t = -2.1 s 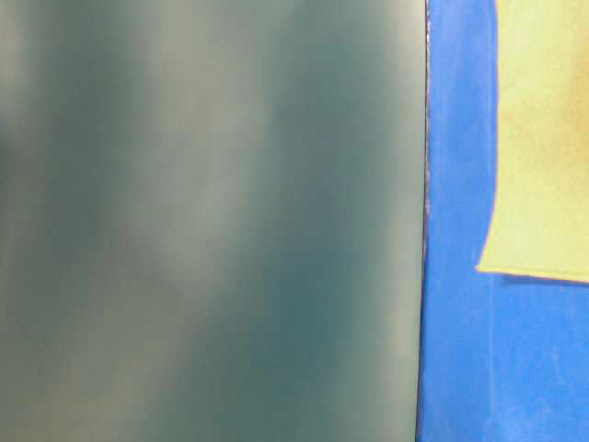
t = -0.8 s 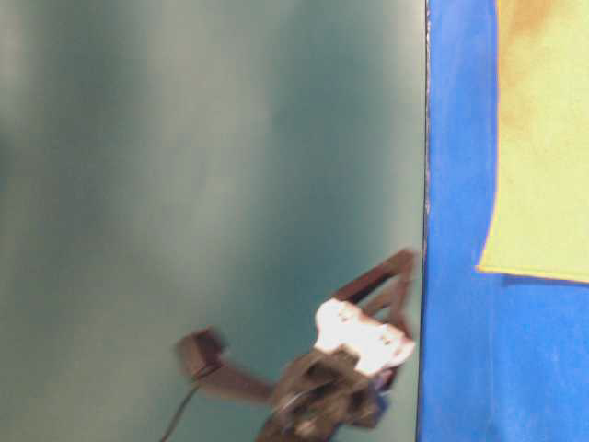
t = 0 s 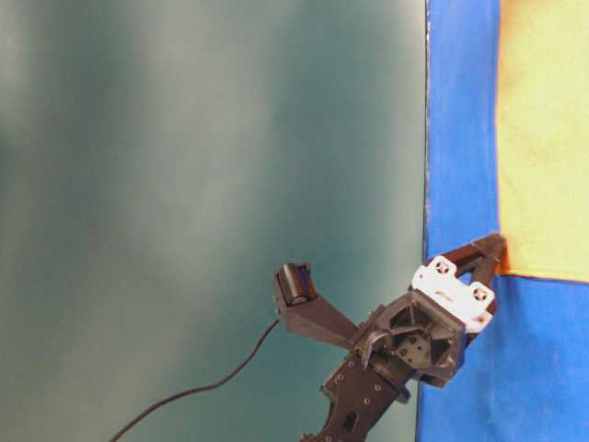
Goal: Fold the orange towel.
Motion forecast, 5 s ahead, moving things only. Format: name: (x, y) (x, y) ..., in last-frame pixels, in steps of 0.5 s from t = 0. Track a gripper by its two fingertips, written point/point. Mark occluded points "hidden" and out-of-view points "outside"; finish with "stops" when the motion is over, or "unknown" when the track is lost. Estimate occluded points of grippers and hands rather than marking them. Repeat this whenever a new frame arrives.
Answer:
orange towel: (543, 138) (540, 138) (529, 137) (518, 139) (553, 143) (580, 147) (586, 147) stops
left gripper: (503, 239)/(500, 236) (486, 242)/(482, 239) (460, 236)/(456, 232) (441, 235)/(436, 231) (522, 262)/(515, 255) (578, 282)/(577, 274) (587, 274)/(587, 267) (587, 258)/(568, 255) (587, 242)/(541, 242) (587, 245)/(561, 243) (587, 248)/(581, 243)

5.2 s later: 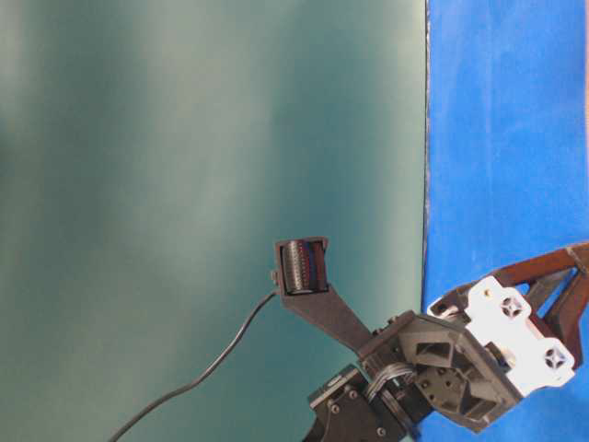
orange towel: (586, 147) (586, 147) (585, 152) (512, 140) (504, 131) (502, 75) (489, 92) (470, 65) (439, 22) (463, 36) (520, 78)
left gripper: (587, 249)/(587, 243) (587, 253)/(587, 249) (587, 259)/(584, 255) (433, 245)/(427, 239) (399, 206)/(394, 200) (438, 124)/(429, 117) (418, 75)/(406, 66) (381, 23)/(368, 19) outside outside (587, 52)/(587, 49)
right gripper: outside outside outside outside outside outside (318, 122)/(316, 119) (313, 87)/(310, 84) outside outside (402, 158)/(403, 153)

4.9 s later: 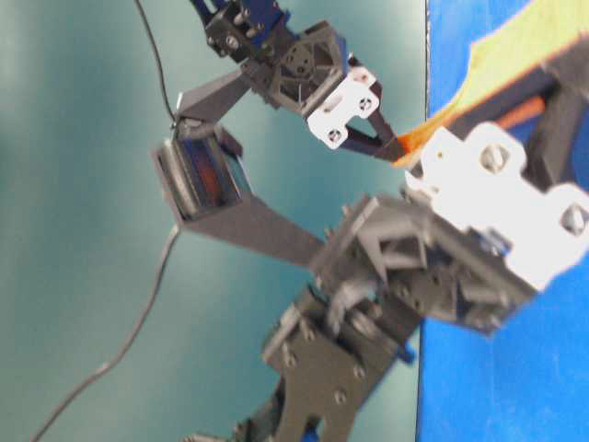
orange towel: (520, 74) (522, 94) (525, 109) (526, 112) (526, 112) (526, 112) (526, 112) (527, 113) (528, 113) (522, 110) (503, 105)
left gripper: (587, 41)/(587, 39) (587, 99)/(587, 95) (563, 194)/(537, 186) (474, 273)/(434, 262) (369, 307)/(346, 299) (307, 281)/(294, 276) (392, 218)/(384, 214) (443, 203)/(437, 200) (482, 197)/(477, 193) (464, 188)/(460, 185) (430, 186)/(425, 182)
right gripper: (401, 157)/(402, 153) (407, 159)/(408, 154) (404, 140)/(402, 137) outside outside outside (422, 62)/(420, 58) (449, 69)/(447, 65) (478, 78)/(479, 74) (461, 75)/(462, 70) (420, 57)/(421, 52)

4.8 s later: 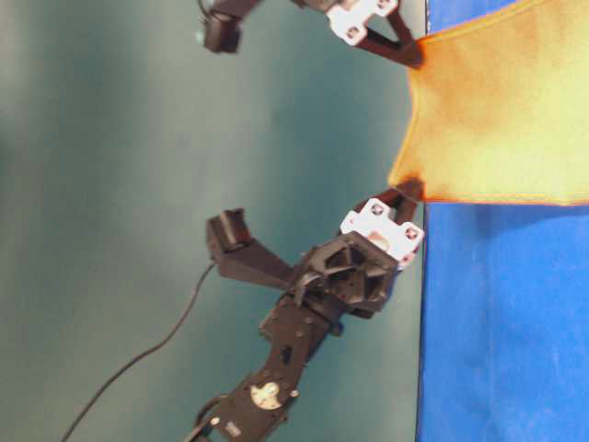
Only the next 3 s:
orange towel: (504, 107) (502, 103) (519, 101) (545, 99) (556, 97) stops
left gripper: (421, 183)/(417, 180) (440, 189)/(435, 185) (489, 191)/(482, 185) (559, 185)/(551, 179) (587, 182)/(576, 177) (543, 213)/(491, 208) (368, 305)/(335, 285)
right gripper: (420, 66)/(421, 62) (420, 44)/(421, 39) outside outside outside outside outside

